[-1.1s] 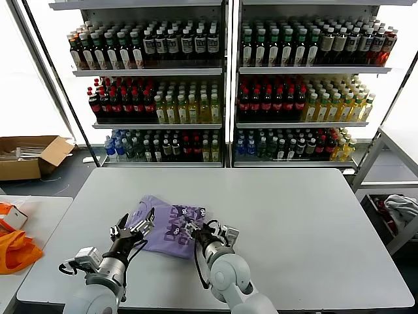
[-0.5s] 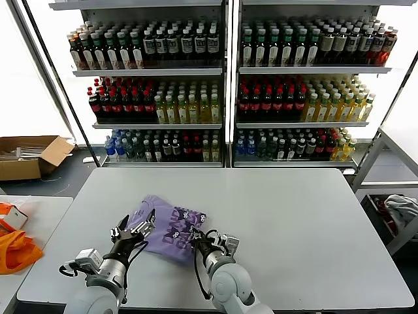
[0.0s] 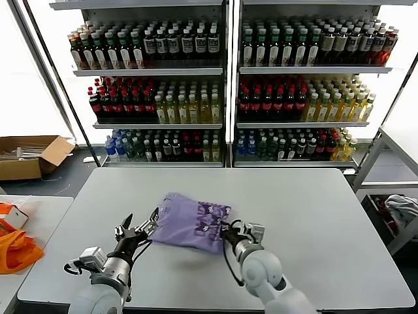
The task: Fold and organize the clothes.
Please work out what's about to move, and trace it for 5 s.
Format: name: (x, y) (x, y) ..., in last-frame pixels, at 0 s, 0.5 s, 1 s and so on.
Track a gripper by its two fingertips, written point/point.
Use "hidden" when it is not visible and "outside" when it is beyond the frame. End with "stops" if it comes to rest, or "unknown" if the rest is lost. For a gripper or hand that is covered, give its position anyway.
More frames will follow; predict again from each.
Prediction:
folded purple T-shirt: (190, 224) (200, 220) (210, 216) (214, 214) stops
robot's left gripper: (132, 215)/(156, 209) (137, 217)/(161, 212) (140, 219)/(164, 214) (142, 222)/(166, 217) (145, 224)/(168, 219) (144, 224)/(168, 219) (144, 226)/(168, 221) (141, 227)/(166, 222) (144, 229)/(168, 224) (140, 227)/(165, 222) (138, 218)/(164, 214)
robot's right gripper: (221, 225)/(220, 225) (251, 206)/(243, 206) (254, 207)/(233, 208) (250, 217)/(227, 217) (249, 227)/(226, 225) (254, 230)/(231, 229) (251, 202)/(228, 201) (246, 192)/(224, 189) (248, 198)/(227, 195) (253, 196)/(232, 192) (289, 202)/(264, 204)

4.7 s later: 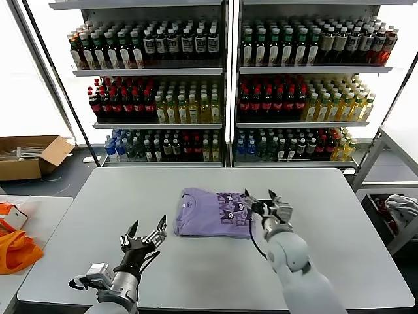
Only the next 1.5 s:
robot's left gripper: (138, 223)/(163, 217) (137, 218)/(164, 213) (128, 217)/(156, 214) (135, 219)/(163, 217)
robot's right gripper: (266, 191)/(243, 189) (294, 208)/(268, 210) (301, 210)/(274, 211) (305, 213)/(277, 213)

